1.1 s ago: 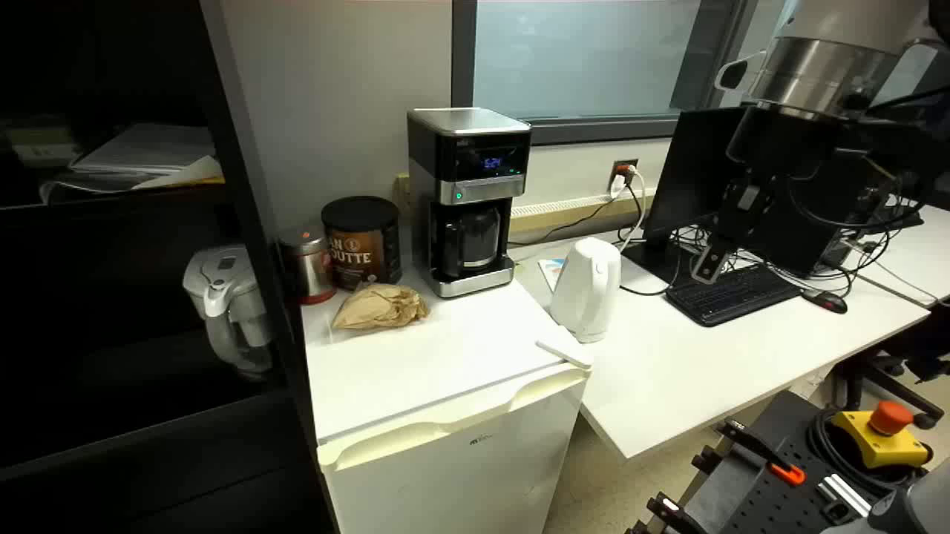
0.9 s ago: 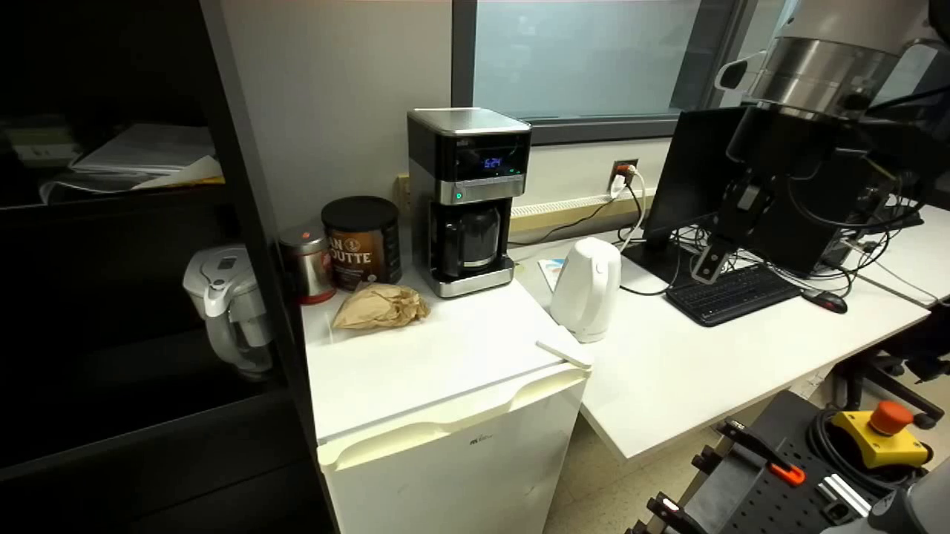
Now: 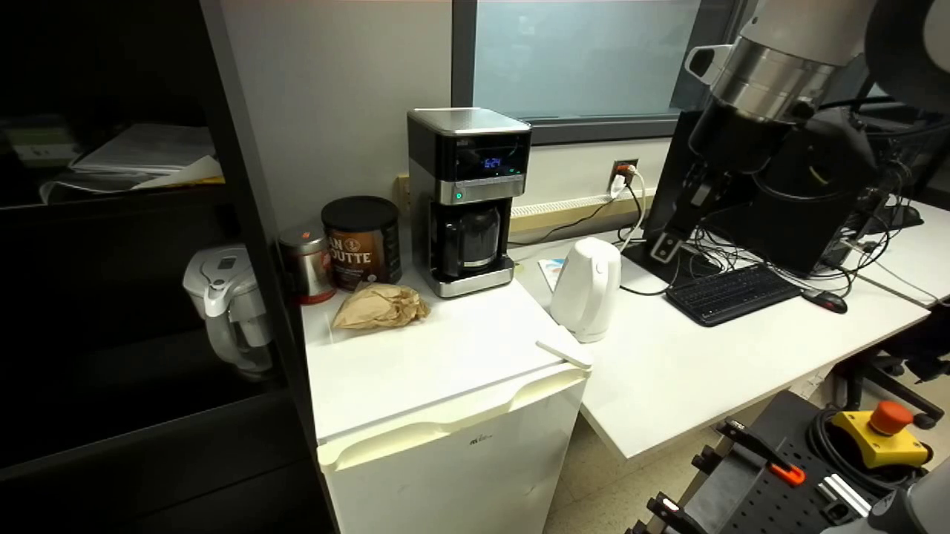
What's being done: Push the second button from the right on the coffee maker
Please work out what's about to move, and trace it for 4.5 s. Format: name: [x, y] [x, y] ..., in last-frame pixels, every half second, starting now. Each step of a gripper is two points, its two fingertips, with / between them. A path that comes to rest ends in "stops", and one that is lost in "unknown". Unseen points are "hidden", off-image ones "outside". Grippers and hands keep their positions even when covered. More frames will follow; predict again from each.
gripper: [677, 224]/[660, 255] [629, 196]/[615, 226] [597, 188]/[594, 196] [569, 181]/[568, 183] [550, 170]/[549, 171] [532, 176]/[531, 177] [521, 179]/[520, 180] [514, 180]/[513, 181] [513, 179]/[512, 181] [513, 188]/[513, 189]

